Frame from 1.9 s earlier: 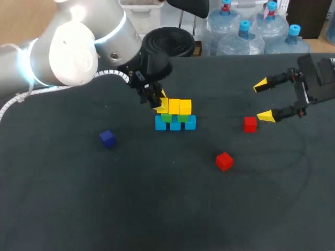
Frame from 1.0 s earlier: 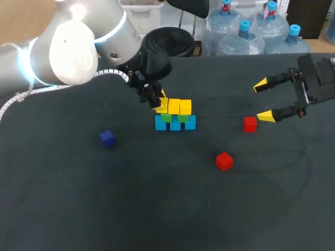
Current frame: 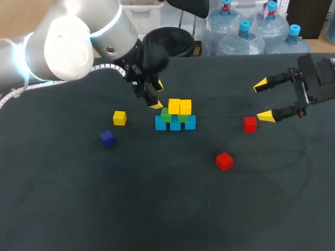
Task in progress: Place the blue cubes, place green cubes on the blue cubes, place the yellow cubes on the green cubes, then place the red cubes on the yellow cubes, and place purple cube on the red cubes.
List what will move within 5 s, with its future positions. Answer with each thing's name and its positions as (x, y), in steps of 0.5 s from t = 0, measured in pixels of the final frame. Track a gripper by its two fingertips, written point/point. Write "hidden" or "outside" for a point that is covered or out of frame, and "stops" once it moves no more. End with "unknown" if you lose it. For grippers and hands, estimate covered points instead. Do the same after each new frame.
yellow cube: (120, 118) (120, 118) (120, 118) (120, 118) (120, 118) (120, 118) (121, 117) (126, 112) (136, 107) (146, 103) (154, 101)
robot's left gripper: (160, 90)/(159, 106) (144, 89)/(138, 114) (132, 92)/(126, 116) (123, 98)/(117, 121) (119, 102)/(114, 121) (119, 107)/(115, 124) (119, 111)/(117, 119) (122, 103)/(121, 110) (134, 92)/(132, 100) (143, 92)/(142, 100) (152, 94)/(151, 102)

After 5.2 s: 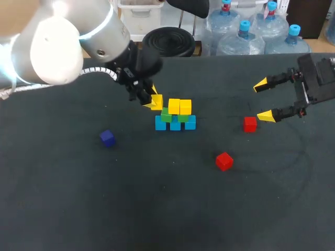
yellow cube: (157, 102) (159, 104) (161, 105) (161, 105) (161, 106) (162, 106) (162, 105) (162, 106) (162, 106) (158, 109) (147, 117)
robot's left gripper: (154, 96)/(153, 104) (157, 97)/(156, 106) (159, 98)/(158, 107) (159, 98)/(158, 106) (159, 99)/(158, 107) (159, 99)/(158, 107) (160, 99)/(159, 107) (160, 99)/(159, 107) (160, 100)/(159, 108) (160, 99)/(158, 110) (161, 93)/(158, 116)

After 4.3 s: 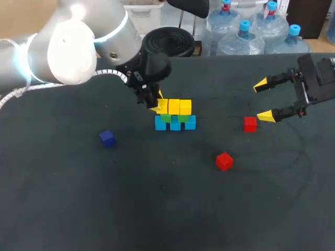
yellow cube: (162, 106) (151, 114) (140, 121) (136, 124) stops
robot's left gripper: (160, 100)/(159, 108) (160, 94)/(158, 115) (159, 91)/(157, 114) (159, 94)/(156, 117) (161, 98)/(159, 118) (161, 106)/(160, 116) (161, 106)/(160, 117) (162, 106)/(161, 116) (162, 108)/(161, 117) (162, 107)/(161, 119) (156, 99)/(154, 122)

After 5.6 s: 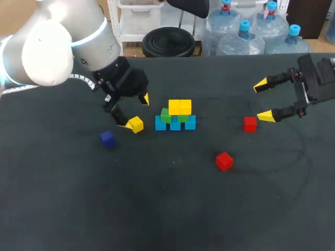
yellow cube: (136, 124) (136, 124) (136, 124) (136, 126) (138, 119) (137, 108) (143, 101) (151, 102) (158, 106) stops
robot's left gripper: (146, 104)/(132, 126) (145, 110)/(129, 127) (142, 114)/(131, 125) (138, 118)/(130, 125) (139, 114)/(134, 121) (134, 101)/(131, 109) (139, 93)/(138, 102) (147, 95)/(146, 104) (154, 99)/(153, 108) stops

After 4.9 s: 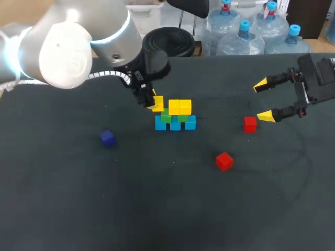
yellow cube: (158, 104) (157, 105) (158, 105) (160, 105) (161, 106) (161, 106) (162, 107) (161, 107) (124, 119) stops
robot's left gripper: (153, 97)/(153, 106) (152, 98)/(153, 106) (153, 98)/(154, 107) (155, 99)/(156, 107) (156, 100)/(157, 108) (157, 100)/(158, 108) (157, 100)/(158, 109) (157, 99)/(158, 110) (156, 93)/(158, 117) (137, 93)/(142, 116) (122, 98)/(128, 120)

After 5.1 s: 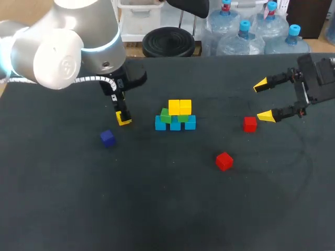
yellow cube: (122, 118) (123, 118) (123, 118) (123, 117) (128, 113) (139, 105) (149, 103) (156, 103) (160, 103) stops
robot's left gripper: (121, 100)/(127, 121) (117, 104)/(122, 121) (119, 107)/(123, 121) (122, 111)/(124, 120) (125, 107)/(126, 114) (140, 97)/(141, 105) (150, 95)/(150, 104) (158, 95)/(158, 103) (161, 97)/(161, 105) stops

